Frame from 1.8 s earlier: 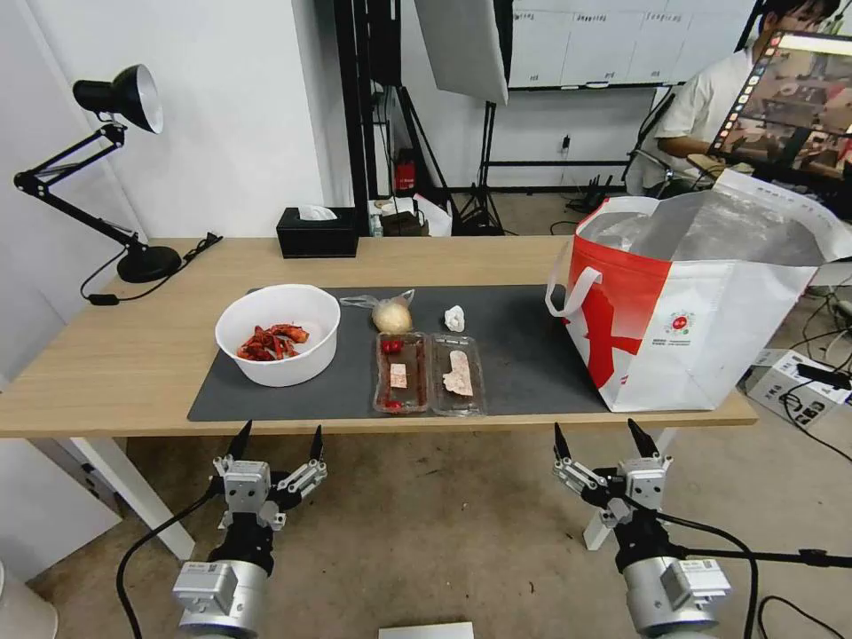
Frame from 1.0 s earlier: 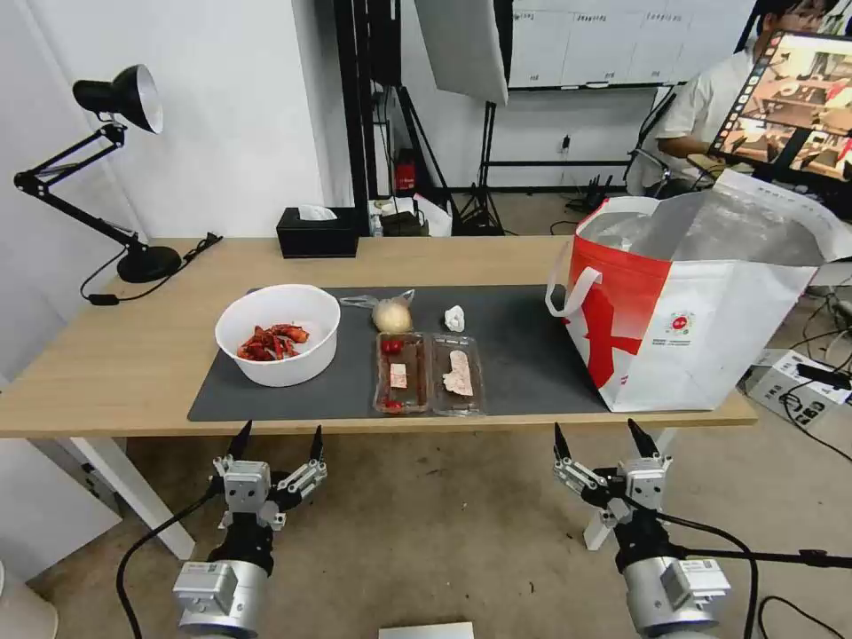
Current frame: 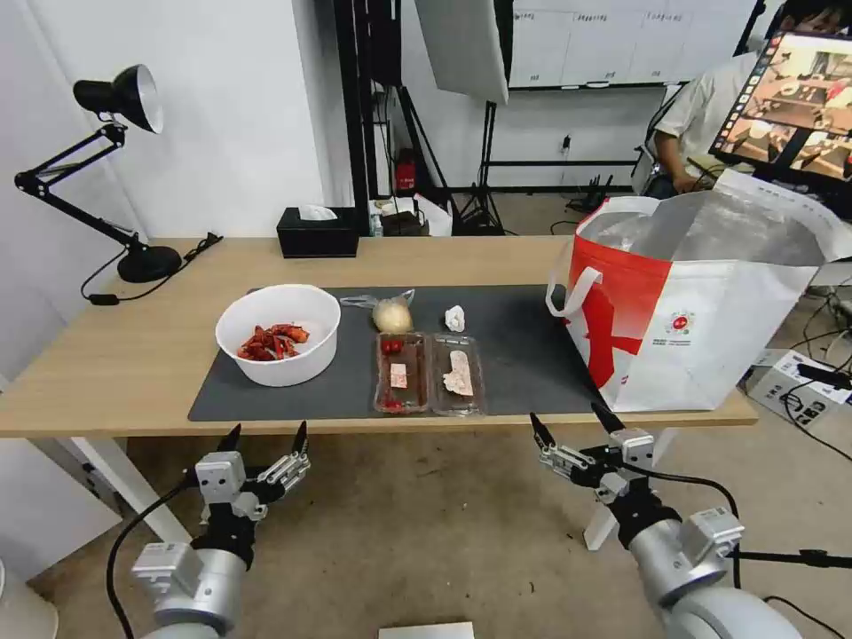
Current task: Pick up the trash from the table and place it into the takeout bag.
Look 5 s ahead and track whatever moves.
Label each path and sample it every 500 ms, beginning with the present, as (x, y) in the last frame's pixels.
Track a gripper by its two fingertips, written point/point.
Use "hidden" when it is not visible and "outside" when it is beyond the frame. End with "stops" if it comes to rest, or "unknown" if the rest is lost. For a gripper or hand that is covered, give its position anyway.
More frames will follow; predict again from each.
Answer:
robot's left gripper: (237, 430)/(305, 424) (252, 426)/(318, 423) (251, 430)/(317, 427) (250, 433)/(316, 430) (250, 442)/(315, 439) (249, 444)/(313, 441) (252, 446)/(316, 443) (253, 447)/(317, 444) stops
robot's right gripper: (595, 408)/(533, 418) (597, 403)/(538, 409) (537, 412)/(504, 391) (472, 416)/(461, 367) (468, 423)/(459, 372) (453, 422)/(443, 372) (450, 423)/(441, 373) (449, 423)/(439, 374) (445, 419)/(436, 370) (445, 412)/(435, 363) (446, 405)/(436, 358)

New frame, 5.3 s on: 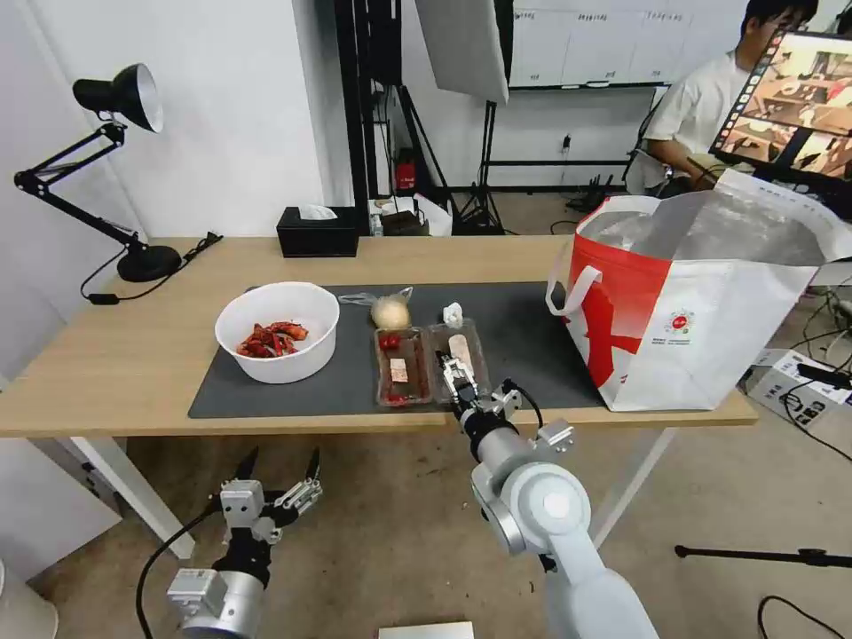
clear plastic clamshell container: (430, 365) (431, 362) (423, 355) (406, 361) stops
robot's left gripper: (255, 452)/(318, 450) (255, 451)/(318, 449) (255, 449)/(318, 447) (247, 450)/(311, 448) (247, 448)/(311, 446) (240, 441)/(305, 437) (237, 429)/(302, 425) (270, 401)/(322, 394) (324, 386)/(352, 362) (356, 372)/(381, 347) (364, 379)/(392, 355)
robot's right gripper: (450, 399)/(437, 354) (462, 390)/(440, 350) (461, 364)/(437, 325) (398, 370)/(372, 330) (401, 367)/(375, 327) (431, 299)/(385, 309) (396, 300)/(382, 311) (390, 329)/(390, 329) stops

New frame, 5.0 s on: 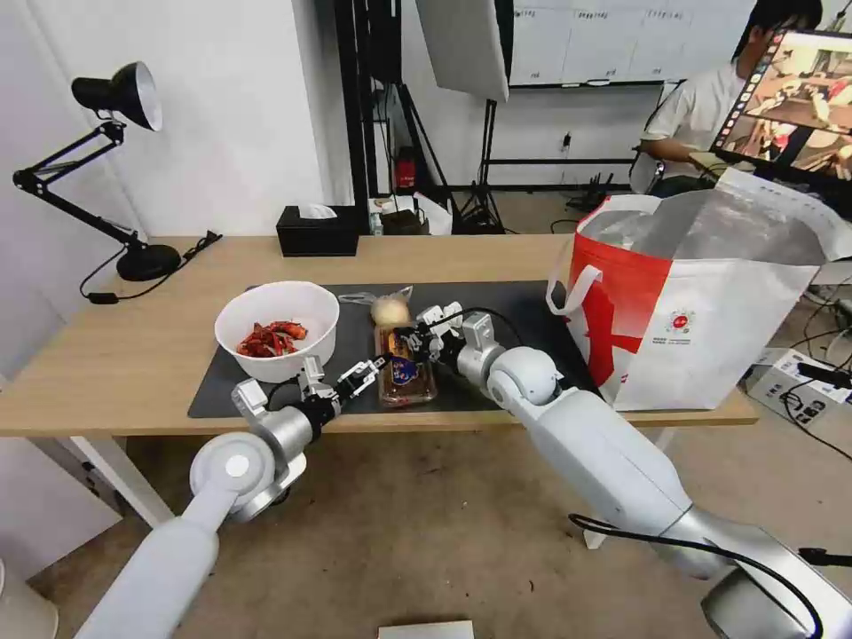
clear plastic clamshell container: (403, 365) (403, 365) (402, 365) (399, 365) (392, 354) (377, 328) (382, 290) (469, 201) (560, 135) (658, 164) (688, 190)
robot's left gripper: (364, 379)/(392, 355) (371, 383)/(401, 359) (374, 381)/(403, 359) (379, 379)/(393, 369) (382, 373)/(382, 372) (375, 352)/(376, 352) (351, 286)/(351, 286) (430, 194)/(430, 194) (578, 121)/(579, 120) (656, 180)/(656, 180) (662, 198)/(672, 201)
robot's right gripper: (396, 331)/(396, 331) (398, 329)/(398, 329) (398, 330)/(398, 330) (399, 329)/(399, 329) (398, 329)/(398, 329) (416, 291)/(416, 291) (497, 321)/(485, 324) (550, 356)/(504, 372) (567, 384)/(508, 401) (563, 388)/(505, 403) (555, 395)/(498, 411)

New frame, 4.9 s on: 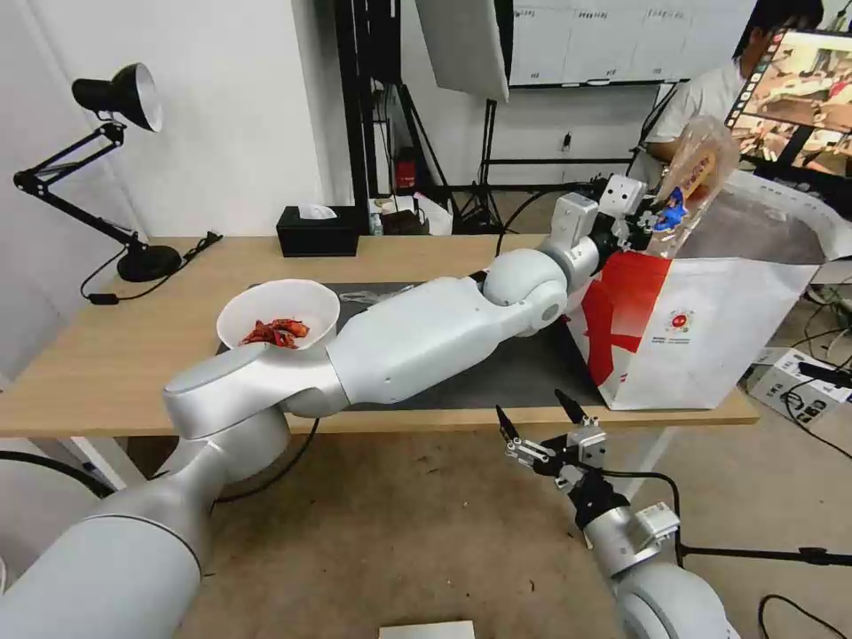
robot's left gripper: (662, 200)/(667, 202) (651, 175)/(697, 180) (493, 189)/(555, 201) (336, 272)/(392, 287) (299, 334)/(358, 352) (251, 420)/(313, 432) (252, 429)/(314, 439) stops
robot's right gripper: (556, 394)/(499, 410) (550, 397)/(493, 413) (549, 388)/(491, 404) (549, 371)/(489, 387) (562, 375)/(500, 388) (571, 407)/(511, 418) (572, 425)/(513, 437) (561, 411)/(503, 425) (513, 338)/(456, 359) (493, 308)/(442, 318) (493, 291)/(446, 295)

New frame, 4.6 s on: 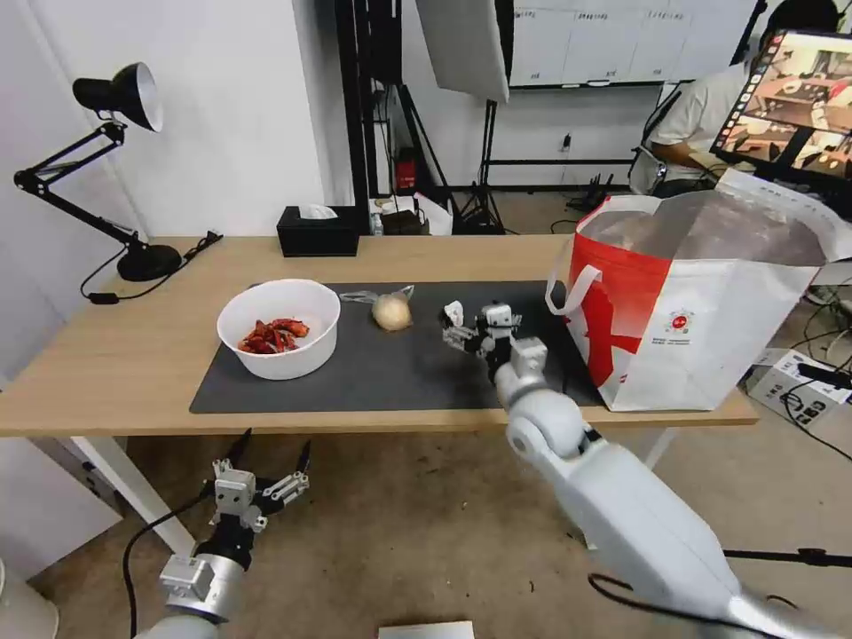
crumpled white tissue: (454, 314) (454, 314) (454, 314) (461, 303) (479, 275) (497, 246) (654, 188) (626, 218) hidden hidden hidden
robot's left gripper: (249, 434)/(310, 444) (252, 435)/(313, 445) (252, 438)/(313, 449) (257, 443)/(318, 453) (259, 446)/(320, 456) (258, 448)/(319, 458) (262, 448)/(323, 458) (262, 444)/(323, 454) (265, 441)/(325, 450) (260, 440)/(321, 448) (257, 441)/(319, 449)
robot's right gripper: (496, 301)/(446, 309) (490, 294)/(443, 298) (473, 303)/(429, 307) (465, 307)/(442, 309) (459, 297)/(458, 297) (513, 229)/(513, 229) (653, 192)/(652, 192) (649, 206)/(621, 208) (670, 211)/(606, 215) (662, 183)/(592, 180) (592, 302)/(530, 313)

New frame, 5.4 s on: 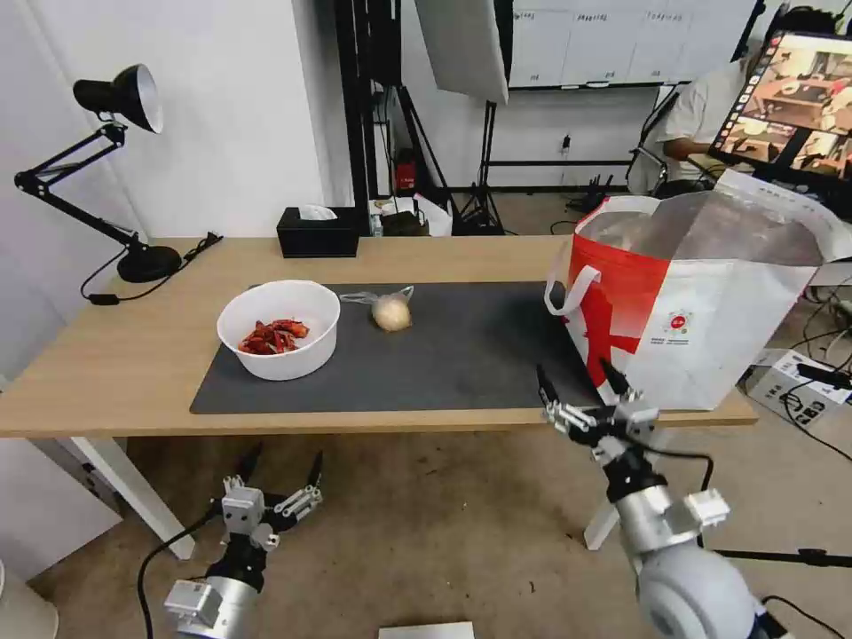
bun in clear plastic bag: (387, 309) (387, 309) (387, 309) (387, 309) (387, 309) (387, 309) (387, 309) (387, 309) (387, 309) (386, 306) (402, 291)
robot's left gripper: (260, 448)/(323, 455) (268, 458)/(330, 467) (268, 460)/(329, 469) (265, 459)/(327, 467) (265, 459)/(327, 467) (263, 460)/(323, 466) (263, 461)/(323, 468) (255, 464)/(316, 472) (256, 464)/(317, 471) (260, 467)/(320, 474) (264, 471)/(324, 478)
robot's right gripper: (600, 366)/(539, 375) (593, 421)/(534, 429) (568, 431)/(511, 439) (515, 381)/(456, 395) (465, 314)/(411, 326) (445, 269)/(394, 280) (421, 284)/(375, 296) (412, 296)/(369, 310) (408, 301)/(366, 316) (410, 308)/(378, 319) (409, 306)/(399, 309)

